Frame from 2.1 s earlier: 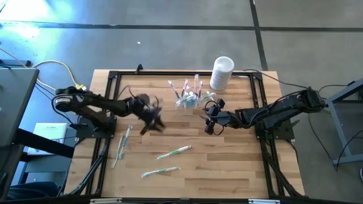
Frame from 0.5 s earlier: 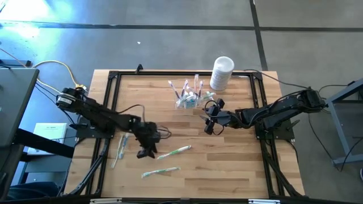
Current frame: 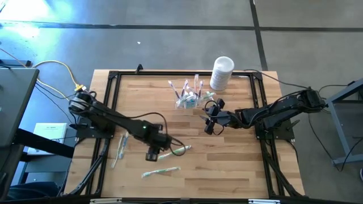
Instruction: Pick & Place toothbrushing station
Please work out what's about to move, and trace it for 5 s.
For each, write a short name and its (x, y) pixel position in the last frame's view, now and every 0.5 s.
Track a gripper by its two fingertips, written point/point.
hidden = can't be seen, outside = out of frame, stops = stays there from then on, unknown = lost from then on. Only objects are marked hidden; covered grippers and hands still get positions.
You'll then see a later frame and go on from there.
robot's left gripper: (160, 143)/(159, 149) (166, 147)/(166, 153) (172, 148)/(172, 153) (172, 151)/(172, 154) (173, 142)/(173, 146) (173, 143)/(174, 147) (174, 149)/(174, 153) (172, 148)/(172, 152) (171, 150)/(172, 154) (171, 152)/(171, 156) (172, 154)/(172, 157)
robot's right gripper: (200, 115)/(202, 110) (200, 115)/(203, 110) (200, 115)/(203, 110) (201, 116)/(203, 110) (200, 116)/(203, 111) (200, 124)/(202, 119) (201, 133)/(204, 128) stops

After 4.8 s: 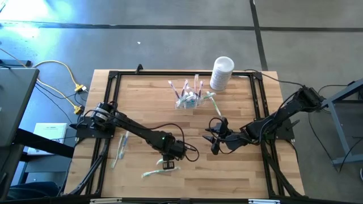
wrapped green toothbrush: (171, 154) (171, 154) (171, 152) hidden (174, 158) (182, 155) (189, 150) (191, 149) (198, 134) (209, 110) (204, 96)
robot's left gripper: (171, 152)/(171, 156) (170, 154)/(170, 158) (168, 153)/(168, 154) (165, 143)/(164, 143) (177, 157)/(177, 157) (183, 154)/(182, 154) (195, 148)/(195, 147) (194, 146)/(193, 146) (185, 138)/(182, 139) (153, 121)/(153, 126) (159, 129)/(160, 135)
robot's right gripper: (203, 135)/(205, 130) (203, 135)/(206, 129) (203, 136)/(205, 131) (202, 140)/(205, 134) (194, 145)/(196, 140) (189, 143)/(190, 137) (188, 143)/(188, 137) (188, 140)/(188, 140) (192, 128)/(192, 128) (208, 105)/(208, 105) (203, 89)/(203, 89)

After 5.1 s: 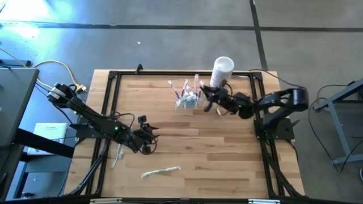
robot's right gripper: (201, 87)/(201, 87) (196, 83)/(196, 83) (194, 88)/(194, 88) (192, 92)/(195, 87) (194, 89)/(200, 82) (203, 87)/(211, 81) (222, 92)/(230, 89) (220, 102)/(226, 99) (210, 116)/(214, 112) (216, 106)/(221, 103) (215, 102)/(219, 100)

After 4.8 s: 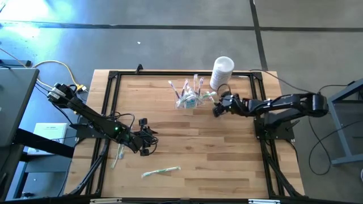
wrapped green toothbrush: (214, 104) (214, 104) (214, 104) (217, 103) (218, 104) (218, 101) (222, 97) (215, 112) (207, 102) (200, 95) (196, 92)
robot's right gripper: (215, 103)/(219, 100) (211, 102)/(214, 99) (211, 99)/(215, 96) (213, 100)/(213, 99) (214, 101)/(214, 100) (213, 97)/(214, 97) (218, 94)/(218, 94) (211, 109)/(212, 108) (204, 102)/(204, 102) (196, 92)/(196, 91) (198, 82)/(198, 82)

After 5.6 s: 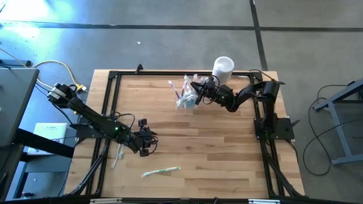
wrapped green toothbrush: (198, 92) (199, 94) (201, 98) (203, 100) stops
wrapped green toothbrush: (193, 89) (191, 93) (192, 98) (196, 99) (199, 100) stops
clear holder with toiletries: (188, 101) (187, 102) (189, 104) (192, 106) stops
robot's left gripper: (157, 135)/(158, 141) (157, 135)/(158, 141) (157, 135)/(158, 141) (157, 135)/(158, 141) (157, 135)/(158, 141) (157, 135)/(157, 141) (149, 151)/(150, 156) (148, 165)/(146, 171) (153, 164)/(151, 170) (154, 169)/(152, 175) (153, 172)/(150, 178)
robot's right gripper: (191, 83)/(191, 83) (189, 89)/(190, 89) (191, 95)/(192, 94) (195, 95)/(195, 95) (197, 98)/(200, 96) (198, 101)/(202, 98) (197, 115)/(200, 111) (196, 116)/(199, 111) (195, 121)/(198, 116) (198, 135)/(200, 130) (199, 139)/(201, 133)

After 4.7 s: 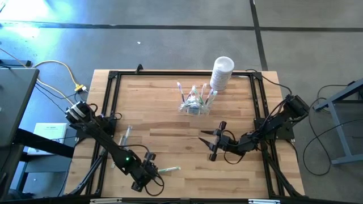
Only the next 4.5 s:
wrapped green toothbrush: (161, 171) (160, 170) (159, 170) (159, 170) (158, 160) (158, 141) (164, 111) (170, 99) (176, 98) (180, 100)
robot's left gripper: (154, 173)/(152, 179) (152, 171)/(149, 177) (152, 169)/(150, 175) (150, 170)/(148, 175) (144, 168)/(144, 168) (150, 137)/(150, 137) (160, 99)/(160, 99) (168, 87)/(168, 87) (172, 87)/(172, 87) (177, 92)/(176, 92)
robot's right gripper: (199, 138)/(201, 132) (199, 139)/(201, 133) (199, 139)/(201, 133) (199, 139)/(201, 133) (199, 140)/(200, 135) (198, 151)/(198, 145) (203, 156)/(203, 155) (204, 155)/(204, 154) (201, 149)/(201, 149) (201, 150)/(201, 150)

